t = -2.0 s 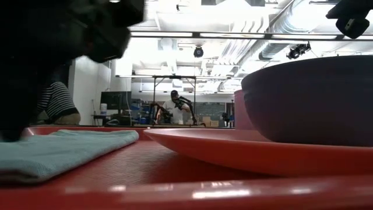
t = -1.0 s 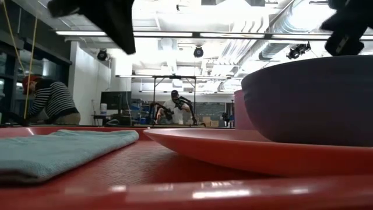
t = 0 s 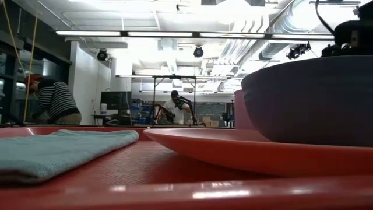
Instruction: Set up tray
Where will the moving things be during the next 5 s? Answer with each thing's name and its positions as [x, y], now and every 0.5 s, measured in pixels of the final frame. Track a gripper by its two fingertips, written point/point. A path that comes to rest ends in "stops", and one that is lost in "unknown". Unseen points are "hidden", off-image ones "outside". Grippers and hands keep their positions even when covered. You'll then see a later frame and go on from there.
red tray: [186, 169] [186, 169] [186, 169] [185, 170] [182, 170] [182, 170] [186, 169] [188, 164] [189, 148] [184, 143] [176, 142]
light blue folded napkin: [55, 152] [55, 152] [55, 152] [53, 152] [47, 152] [47, 152] [59, 156] [81, 151] [99, 134] [109, 131] [105, 131]
red plate: [277, 151] [277, 151] [277, 151] [275, 151] [271, 152] [271, 152] [281, 149] [282, 141] [267, 133] [245, 131] [231, 131]
purple bowl: [321, 100] [321, 100] [321, 100] [319, 100] [315, 100] [315, 100] [315, 103] [304, 106] [279, 109] [266, 110] [258, 110]
pink cup: [256, 113] [256, 113] [256, 113] [255, 113] [250, 113] [250, 113] [247, 113] [243, 113] [240, 114] hidden hidden
robot's right gripper: [316, 92]/[318, 107] [319, 111]/[322, 126] [305, 120]/[309, 134] [289, 125]/[293, 137] [277, 133]/[281, 142] [278, 139]/[280, 142] [273, 139]/[273, 139] [263, 133]/[264, 133] [261, 130]/[261, 130] [263, 129]/[263, 129] [268, 132]/[268, 132]

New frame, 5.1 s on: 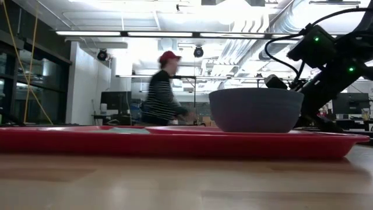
red tray: [175, 142] [180, 145] [184, 146] stops
light blue folded napkin: [105, 131] [99, 132] [97, 133] [96, 133] [89, 134] [82, 134] stops
red plate: [230, 131] [233, 132] [238, 132] [243, 132] stops
purple bowl: [256, 110] [266, 108] [271, 107] [274, 107] [273, 106] stops
robot's left gripper: outside outside outside outside outside outside outside outside outside [57, 40]/[58, 34] [38, 105]/[47, 97]
robot's right gripper: [269, 133]/[269, 133] [278, 139]/[279, 139] [278, 140]/[282, 143] [275, 138]/[279, 141] [271, 129]/[275, 132] [272, 132]/[285, 141] [271, 119]/[281, 129] [269, 72]/[270, 76] [251, 1]/[251, 1] [225, 30]/[225, 30] [213, 22]/[213, 22]

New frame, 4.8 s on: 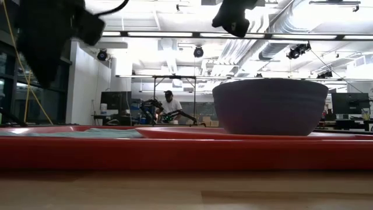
red plate: [245, 134] [245, 134] [245, 134] [245, 134] [246, 134] [253, 134] [256, 135] stops
purple bowl: [270, 106] [270, 106] [270, 106] [270, 106] [271, 106] [276, 106] stops
robot's left gripper: [45, 88]/[50, 81] [34, 108]/[46, 100] [22, 128]/[33, 123] outside outside [30, 129]/[39, 119] [15, 135]/[22, 134] [7, 146]/[14, 145] [11, 145]/[19, 141] [36, 110]/[43, 107] [116, 20]/[121, 15]
robot's right gripper: [214, 24]/[214, 24] [206, 30]/[206, 30] [204, 28]/[204, 28] [206, 29]/[206, 29] [205, 29]/[205, 29] [205, 29]/[205, 29] [205, 28]/[205, 28] [203, 27]/[203, 27] [203, 27]/[203, 27] [204, 27]/[204, 27] [243, 29]/[243, 29]

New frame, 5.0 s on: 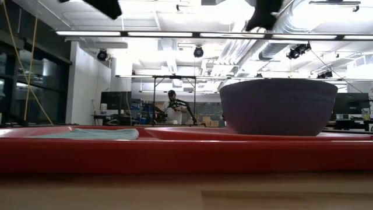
robot's left gripper: [116, 20]/[121, 15] outside outside outside outside outside outside outside outside outside outside
robot's right gripper: [243, 29]/[243, 29] [302, 41]/[302, 41] [320, 87]/[320, 87] [345, 99]/[345, 99] outside [359, 108]/[372, 109] [371, 133]/outside [368, 147]/outside [370, 149]/outside [368, 155]/outside outside

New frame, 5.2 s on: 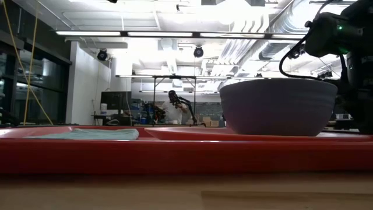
black-handled knife: hidden [350, 124] [285, 79] [220, 35] [178, 24] [150, 36] [126, 54] [108, 78] [106, 96] [107, 104] [105, 116]
robot's right gripper: outside [354, 130]/[357, 130] [319, 72]/[322, 73] [235, 23]/[237, 25] [165, 12]/[166, 15] [140, 31]/[142, 33] [122, 58]/[125, 61] [100, 79]/[104, 82] [100, 85]/[104, 88] [101, 103]/[105, 106] [89, 121]/[93, 124]

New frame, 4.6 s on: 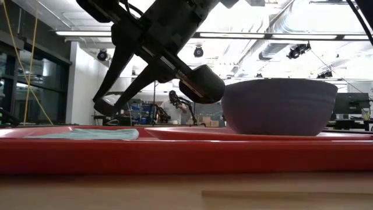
black-handled knife: [107, 106] [104, 119] [103, 128] [104, 134] stops
robot's left gripper: outside outside outside outside outside outside [124, 8]/[123, 3] [91, 46]/[93, 46] [66, 70]/[68, 70] [57, 99]/[60, 99] [63, 110]/[71, 110]
robot's right gripper: [102, 104]/[106, 107] [88, 120]/[92, 123] [93, 124]/[100, 128] [75, 107]/[89, 118] [79, 22]/[88, 34] outside [222, 10]/[226, 12] [252, 37]/[256, 37] [259, 41]/[263, 41] [259, 43]/[262, 43] [258, 43]/[260, 43]

